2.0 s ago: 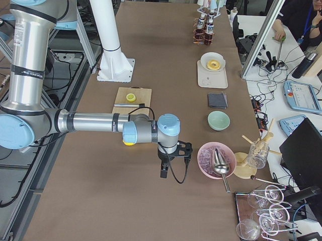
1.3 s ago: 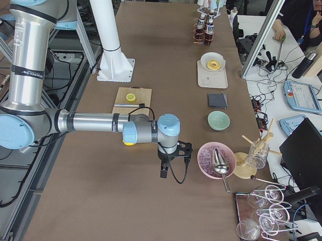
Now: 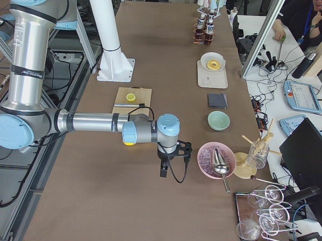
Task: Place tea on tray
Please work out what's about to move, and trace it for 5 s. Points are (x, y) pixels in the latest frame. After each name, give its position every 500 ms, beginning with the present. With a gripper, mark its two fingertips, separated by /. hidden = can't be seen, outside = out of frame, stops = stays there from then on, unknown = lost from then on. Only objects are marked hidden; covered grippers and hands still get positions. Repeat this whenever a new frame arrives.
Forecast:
dark tea bottle with white cap: (200, 28) (200, 28) (200, 28) (200, 28) (200, 28) (200, 28) (200, 28) (200, 28) (200, 28) (200, 26) (201, 19)
robot's left gripper: outside outside outside outside outside (195, 3)/(192, 7) (199, 12)/(198, 16) (202, 16)/(200, 19) (202, 16)/(201, 20) (203, 16)/(202, 19) (205, 10)/(205, 12)
robot's right gripper: (166, 158)/(164, 175) (166, 158)/(164, 175) (167, 155)/(164, 172) (176, 147)/(178, 164) (184, 136)/(188, 152) (183, 130)/(189, 145) stops

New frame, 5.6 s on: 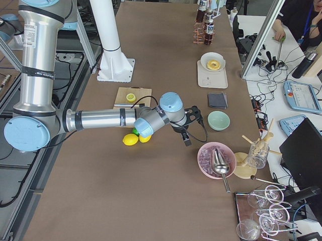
dark tea bottle with white cap: (202, 10) (197, 25) (192, 40) (186, 48) (181, 56) (177, 62) stops
robot's left gripper: outside outside (196, 26)/(194, 28) (186, 43)/(184, 45) (179, 49)/(177, 52) (179, 50)/(177, 53) (181, 43)/(175, 49) (187, 31)/(181, 36) (184, 20)/(180, 25) (182, 6)/(178, 11) (181, 3)/(177, 8)
robot's right gripper: (182, 129)/(188, 143) (182, 129)/(188, 143) (183, 126)/(190, 140) (183, 126)/(190, 140) (183, 126)/(190, 139) (183, 126)/(190, 139) (183, 125)/(190, 139) (190, 111)/(196, 125) (194, 81)/(198, 94) (187, 55)/(190, 66) (180, 42)/(181, 52)

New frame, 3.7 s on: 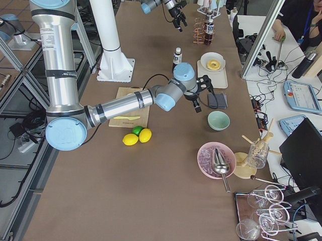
robot's left gripper: (186, 28)/(181, 33) (182, 12)/(179, 17) (182, 4)/(178, 9) stops
robot's right gripper: (193, 97)/(198, 110) (191, 69)/(195, 81) (183, 48)/(185, 58) (178, 42)/(179, 50) (177, 44)/(178, 52) (178, 46)/(179, 53) (178, 47)/(179, 53) (179, 48)/(179, 53) (179, 48)/(180, 54) (179, 49)/(180, 54) (183, 49)/(183, 51)

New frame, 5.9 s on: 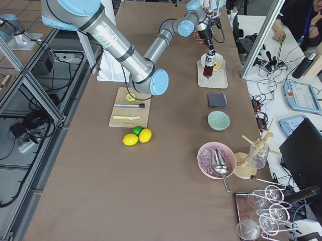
dark tea bottle with white cap: (209, 65) (212, 68) (215, 71) (217, 74) stops
robot's right gripper: (213, 51)/(214, 53) (222, 59)/(223, 61) (223, 60)/(223, 63) (222, 61)/(223, 64) (223, 53)/(226, 61) (221, 61)/(225, 71) (199, 104)/(204, 116) (178, 141)/(180, 156) (167, 156)/(167, 173) (165, 158)/(165, 175) (165, 159)/(164, 176)

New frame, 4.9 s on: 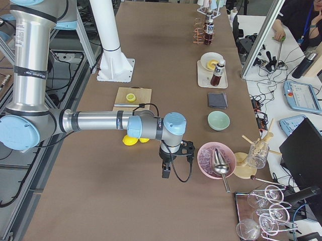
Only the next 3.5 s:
robot's left gripper: (180, 1)/(178, 5) outside outside stops
robot's right gripper: (165, 159)/(164, 176) (165, 159)/(164, 176) (165, 159)/(164, 176) (165, 154)/(164, 171) stops

